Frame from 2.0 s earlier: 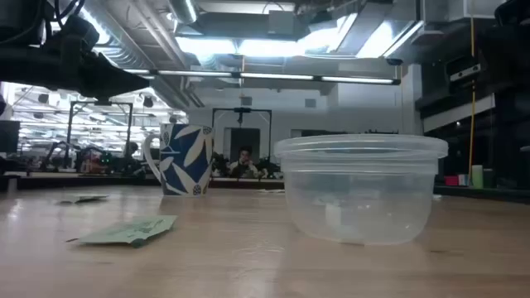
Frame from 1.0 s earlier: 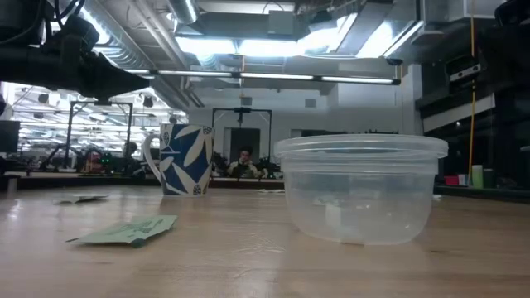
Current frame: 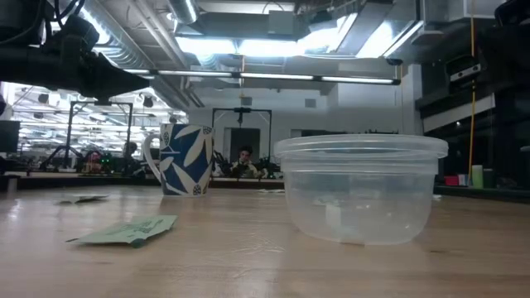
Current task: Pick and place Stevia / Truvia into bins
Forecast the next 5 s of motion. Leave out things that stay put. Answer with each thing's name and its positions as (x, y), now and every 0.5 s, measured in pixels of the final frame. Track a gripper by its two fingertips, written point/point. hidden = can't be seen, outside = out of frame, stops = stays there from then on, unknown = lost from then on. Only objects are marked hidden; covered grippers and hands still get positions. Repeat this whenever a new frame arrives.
robot's left gripper: (147, 85)/(147, 85) (147, 85)/(147, 85) (147, 85)/(147, 85) (147, 85)/(147, 85) (147, 85)/(147, 85) (147, 85)/(147, 85) (147, 85)/(147, 85) (148, 80)/(148, 80) (148, 79)/(148, 79) (148, 79)/(148, 79) (149, 63)/(149, 63)
robot's right gripper: (485, 40)/(481, 42) (485, 40)/(481, 42) (485, 40)/(481, 42) (485, 40)/(481, 42) (485, 40)/(481, 42) (485, 40)/(481, 42) (485, 40)/(481, 42) (485, 40)/(481, 42) (456, 53)/(453, 54) (420, 58)/(419, 59) (413, 62)/(413, 63)

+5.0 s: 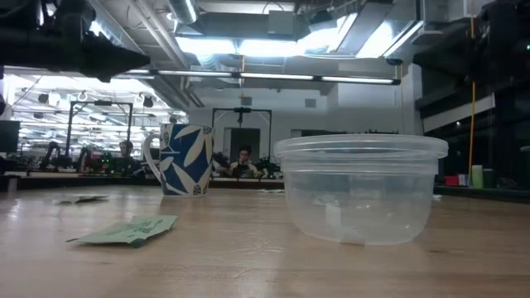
robot's left gripper: (149, 63)/(149, 63) (167, 92)/(167, 92) (178, 90)/(179, 90) (179, 107)/(179, 107) (190, 110)/(190, 109) stops
robot's right gripper: (413, 62)/(413, 63) (403, 71)/(403, 71) (396, 91)/(397, 92) (392, 111)/(393, 111) (395, 104)/(396, 104) (413, 120)/(414, 120) (422, 140)/(424, 140) (419, 145)/(431, 143) (416, 167)/(434, 166) (416, 182)/(434, 182) (419, 190)/(437, 191)

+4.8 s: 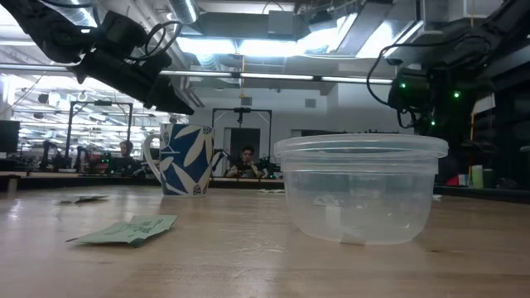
white sweetener packet: (429, 197) (429, 197) (428, 197) (427, 196) (425, 193) (413, 182) (389, 156) (373, 124) (374, 118) (375, 112) (378, 113)
robot's left gripper: (193, 113)/(193, 113) (194, 111)/(194, 111) (195, 108)/(195, 108) (195, 108)/(195, 108) (195, 108)/(195, 108) (195, 108)/(195, 108) (195, 106)/(195, 106) (195, 106)/(195, 106) (199, 94)/(199, 94) (198, 85)/(198, 85) (199, 81)/(199, 81)
robot's right gripper: (419, 189)/(437, 190) (416, 190)/(434, 192) (419, 204)/(437, 204) (423, 205)/(431, 205) (427, 206)/(427, 206) (407, 190)/(407, 190) (388, 159)/(388, 159) (378, 128)/(378, 128) (380, 124)/(380, 124) (377, 111)/(377, 111) (381, 124)/(381, 124)

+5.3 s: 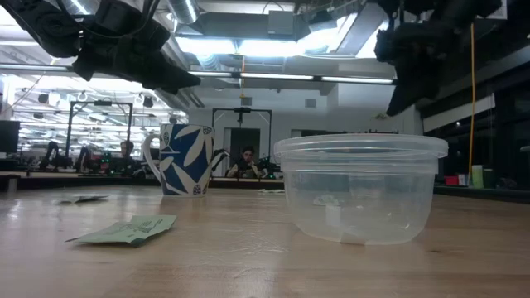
white sweetener packet: (382, 117) (383, 132) (382, 156) (380, 171) (378, 174) (377, 174) (376, 175) (371, 182) (365, 187) stops
robot's right gripper: (389, 120)/(389, 120) (386, 135)/(386, 135) (379, 159)/(379, 159) (376, 172)/(376, 172) (370, 171)/(370, 172) (371, 172)/(372, 172) (371, 171)/(372, 172) (371, 171)/(372, 172) (366, 170)/(367, 171) (366, 168)/(369, 171) (342, 134)/(344, 138)

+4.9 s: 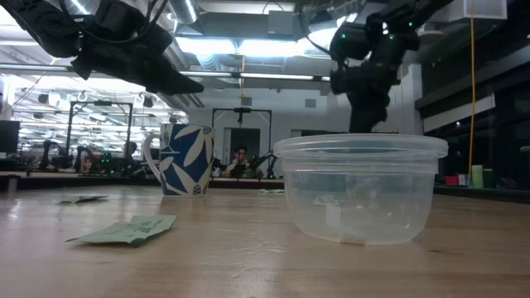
robot's left gripper: (203, 89)/(202, 88) (200, 98)/(197, 97) (197, 95)/(196, 95) (169, 69)/(168, 67) (147, 107)/(146, 107) (115, 132)/(117, 134) (86, 170)/(93, 177) (73, 185)/(84, 195) (74, 185)/(86, 194) (82, 185)/(95, 193) (75, 198)/(86, 209)
robot's right gripper: (348, 141)/(350, 145) (336, 135)/(336, 135) (342, 117)/(342, 117) (344, 113)/(344, 113) (343, 108)/(342, 108) (349, 118)/(349, 118) (344, 109)/(344, 109) (341, 104)/(341, 105) stops

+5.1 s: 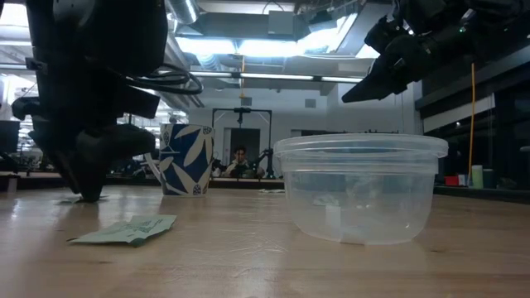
green sweetener packet: (84, 199) (89, 199) (95, 200) (94, 201) (94, 201) (94, 201) (90, 200) (91, 190) (105, 160) (125, 133) (151, 108)
robot's left gripper: (73, 200)/(84, 209) (81, 208)/(82, 209) (86, 203)/(86, 203) (91, 167)/(91, 167) (91, 164)/(97, 166) (78, 181)/(87, 188) (66, 209)/(75, 217) (66, 217)/(66, 217) (94, 175)/(94, 175) (116, 117)/(116, 117) (143, 115)/(143, 115)

